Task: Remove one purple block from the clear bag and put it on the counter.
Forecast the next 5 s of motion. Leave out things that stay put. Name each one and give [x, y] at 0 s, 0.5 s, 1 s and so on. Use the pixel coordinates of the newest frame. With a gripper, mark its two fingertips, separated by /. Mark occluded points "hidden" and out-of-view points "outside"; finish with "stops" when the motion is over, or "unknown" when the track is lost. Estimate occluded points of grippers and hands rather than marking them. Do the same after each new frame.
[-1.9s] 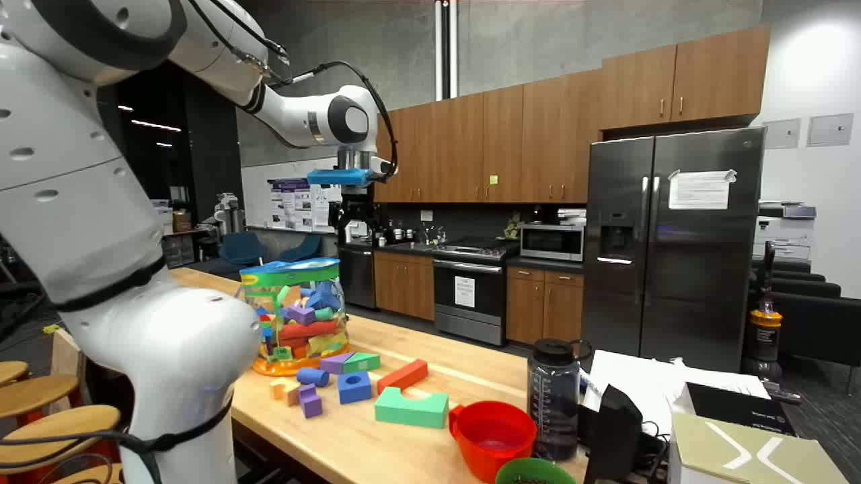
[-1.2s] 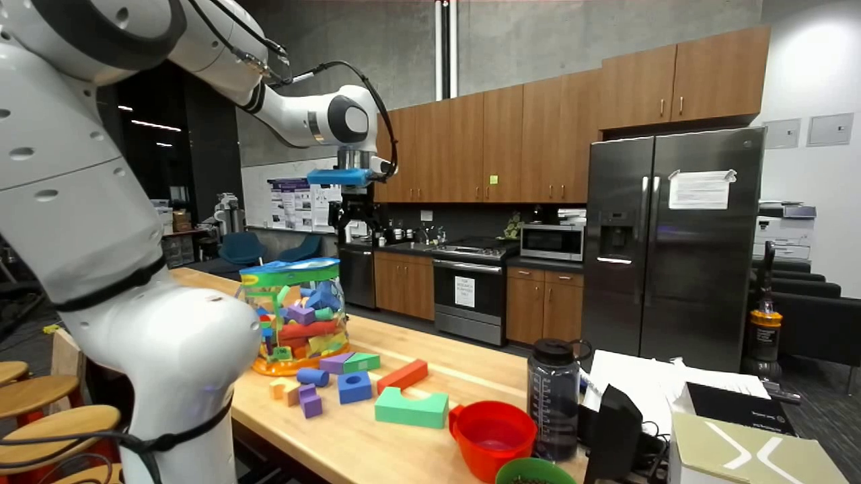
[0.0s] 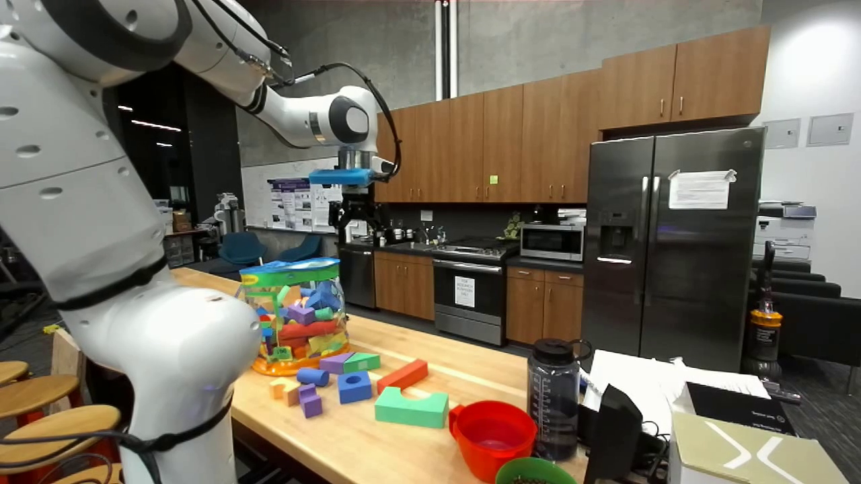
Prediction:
gripper: [375, 249]/[344, 247] [382, 237]/[349, 238] [365, 232]/[333, 233] [345, 233]/[315, 233] [321, 241]/[292, 239] [314, 248]/[284, 246] [314, 263]/[284, 260] [313, 272]/[282, 269] [310, 282]/[278, 280] [309, 282]/[278, 282] [305, 286]/[274, 289]

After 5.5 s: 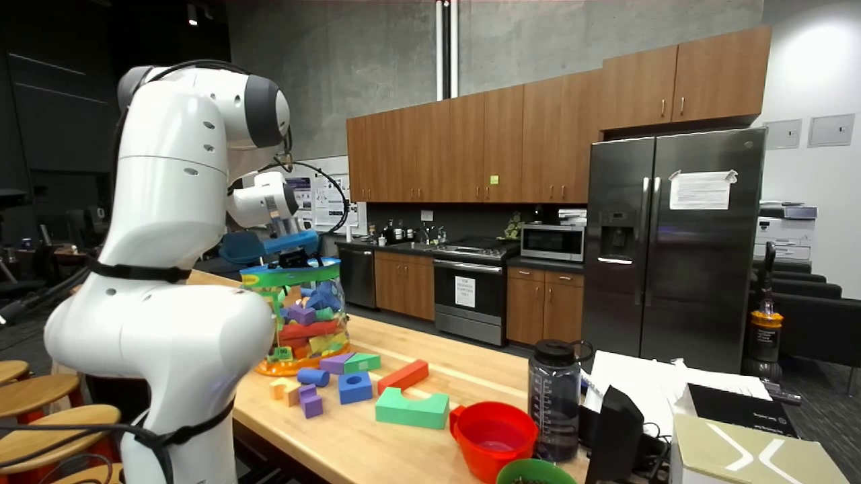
purple block: [304, 316] [304, 316] [304, 316] [306, 315] [308, 314] [313, 313] [321, 311] stops
gripper: [318, 286]/[289, 295] [323, 293]/[295, 305] [322, 293]/[293, 304] [307, 296]/[276, 300] [303, 304]/[272, 307] [317, 302]/[289, 310] [331, 298]/[304, 309] [350, 267]/[325, 280] [347, 267]/[322, 280] [345, 284]/[319, 297] [342, 294]/[315, 306]

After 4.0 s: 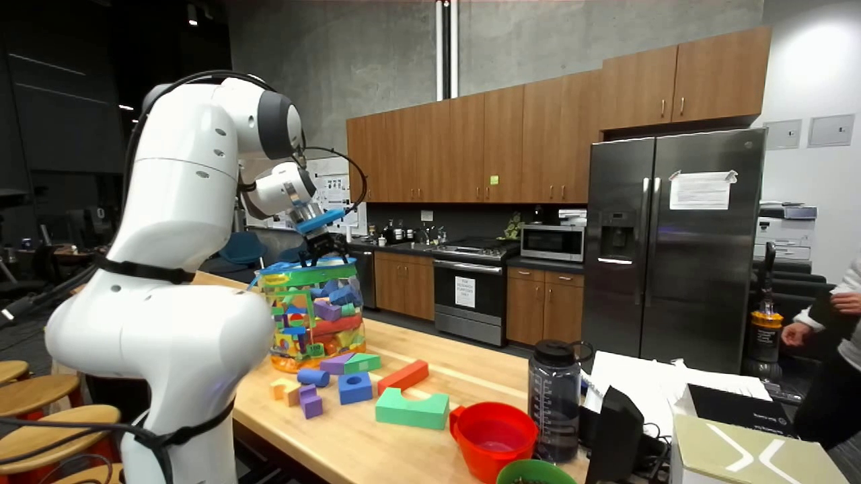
purple block: [327, 311] [325, 311] [323, 311] [320, 311] [317, 313] [314, 315] [311, 315] stops
gripper: [347, 267]/[322, 280] [345, 284]/[319, 297] [342, 294]/[315, 306] [337, 297]/[310, 310] [334, 303]/[307, 314] [329, 300]/[314, 305] [331, 279]/[331, 279] [336, 265]/[335, 265] [328, 268]/[312, 272] [319, 283]/[288, 287] [310, 302]/[278, 306]

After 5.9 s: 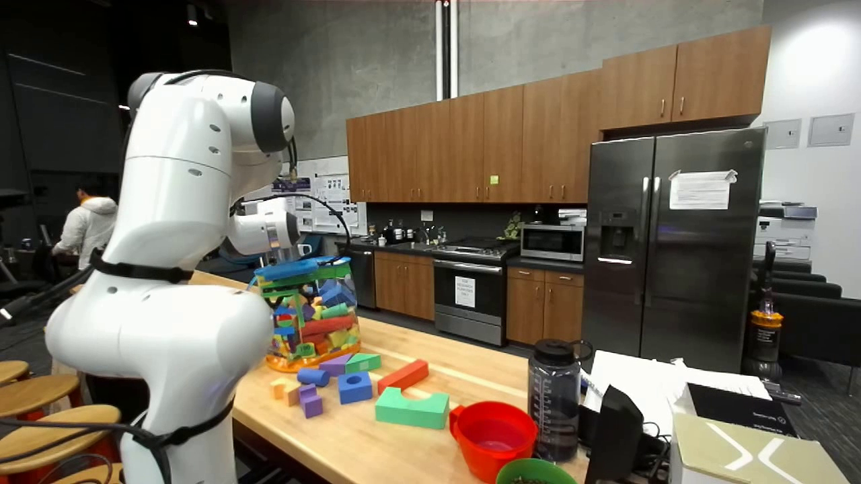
purple block: [307, 311] [322, 307] [323, 307] [323, 307] [323, 307] [324, 307] [335, 299] [342, 293] [347, 278] [352, 253] [357, 226]
clear bag of toy blocks: [305, 313] [314, 311] [315, 311] [315, 311] [315, 311] [316, 311] [327, 306] [333, 303] stops
gripper: [310, 312]/[283, 319] [317, 302]/[303, 306] [325, 281]/[325, 281] [325, 278]/[321, 279] [321, 284]/[303, 290] [333, 298]/[306, 310] [348, 292]/[325, 307] [343, 294]/[331, 302] [348, 277]/[342, 281] [354, 243]/[348, 247] [356, 220]/[349, 224]

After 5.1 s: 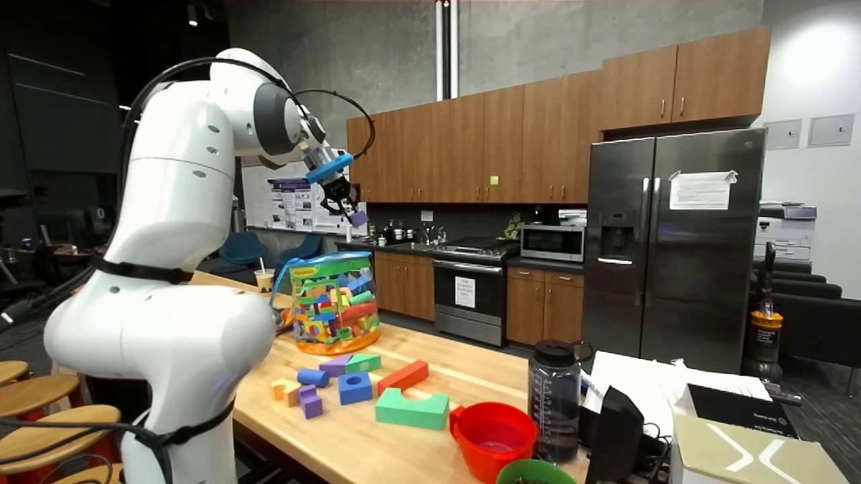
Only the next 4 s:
purple block: [358, 219] [366, 235] [351, 263] [330, 295] [318, 311] [309, 323] [294, 339] [287, 351] [281, 363]
gripper: [359, 218]/[352, 222] [369, 233]/[362, 237] [363, 256]/[355, 261] [338, 291]/[330, 295] [322, 313]/[315, 316] [317, 319]/[310, 321] [302, 335]/[294, 336] [295, 347]/[287, 347] [289, 361]/[281, 361]

